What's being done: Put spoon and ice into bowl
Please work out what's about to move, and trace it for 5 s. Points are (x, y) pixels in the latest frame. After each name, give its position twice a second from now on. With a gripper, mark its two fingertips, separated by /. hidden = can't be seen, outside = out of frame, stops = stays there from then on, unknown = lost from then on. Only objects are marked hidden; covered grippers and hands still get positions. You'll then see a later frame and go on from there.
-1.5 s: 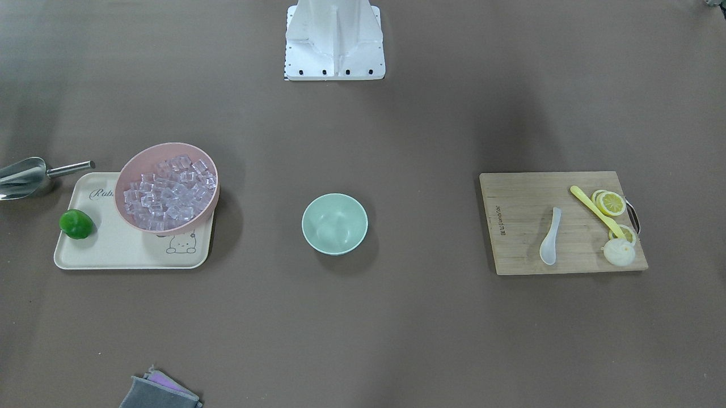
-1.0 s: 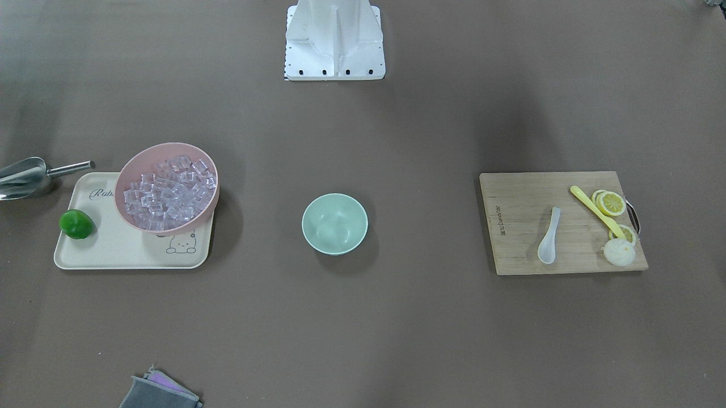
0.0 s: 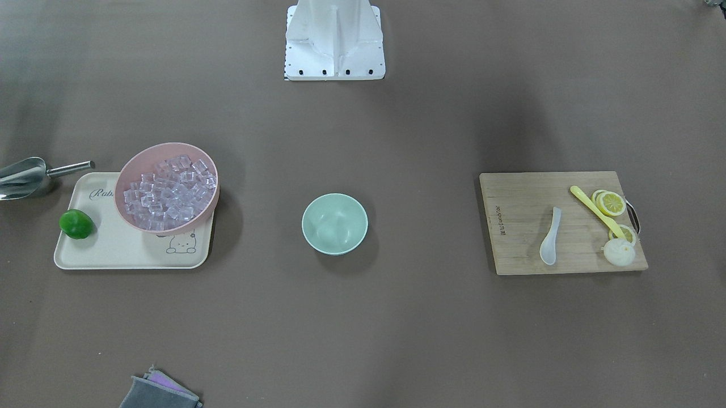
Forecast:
robot's left gripper: outside outside outside outside (719, 217)/(664, 198) (624, 249)/(574, 229) (601, 245)/(559, 225) (595, 232)/(556, 213) (580, 229)/(543, 212) (565, 231)/(544, 221) (560, 233)/(542, 225)
robot's right gripper: outside outside outside outside outside outside outside (2, 171)/outside (32, 182)/outside (49, 188)/outside (51, 190)/outside

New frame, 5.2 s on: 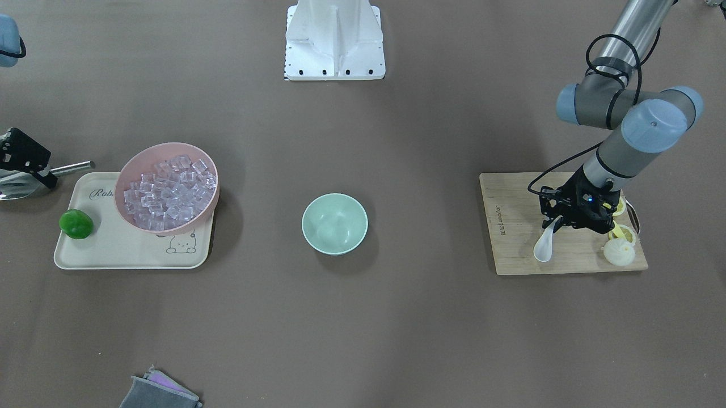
white ceramic spoon: (547, 240) (539, 241) (518, 240) (472, 234) (427, 229) (419, 227) (416, 226) (407, 222) (395, 217) (384, 211) (365, 211)
robot's left gripper: (552, 231)/(546, 228) (550, 224)/(543, 220) (491, 221)/(483, 218) (440, 215)/(432, 212) (429, 214)/(421, 212) (424, 214)/(417, 211) (424, 214)/(416, 211) (423, 213)/(416, 210) (421, 211)/(414, 208) (391, 201)/(384, 198) (356, 193)/(349, 191)
robot's right gripper: (53, 190)/(0, 203) (65, 189)/(13, 201) (115, 193)/(66, 204) (176, 189)/(132, 196) (191, 190)/(153, 195) (193, 194)/(157, 199) (189, 198)/(167, 201) (188, 201)/(175, 203) (182, 197)/(169, 199) (185, 198)/(172, 201) (197, 202)/(184, 205)

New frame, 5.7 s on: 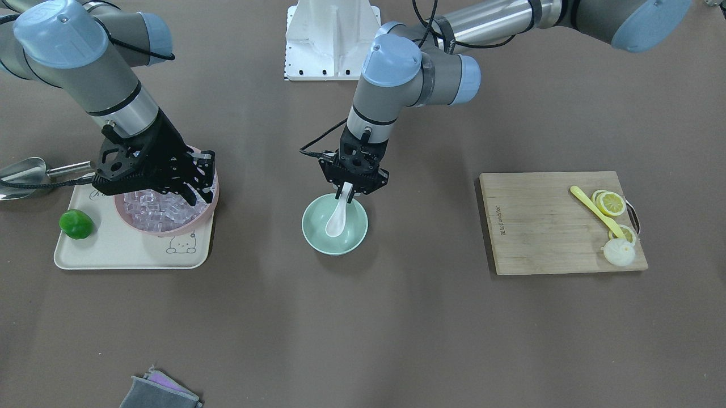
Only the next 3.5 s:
clear ice cube: (200, 199) (237, 205) (288, 214) (315, 220) (319, 225) (323, 229) stops
robot's left gripper: (348, 203)/(340, 200) (374, 216)/(337, 204) (501, 244)/(454, 225) (598, 256)/(546, 233) (606, 259)/(554, 237) (652, 273)/(595, 252) (698, 265)/(642, 249) outside/(721, 220)
robot's right gripper: (210, 204)/(196, 207) (227, 207)/(213, 209) (289, 216)/(276, 217) (333, 229)/(321, 229) (336, 226)/(296, 228) (194, 226)/(142, 227) outside outside

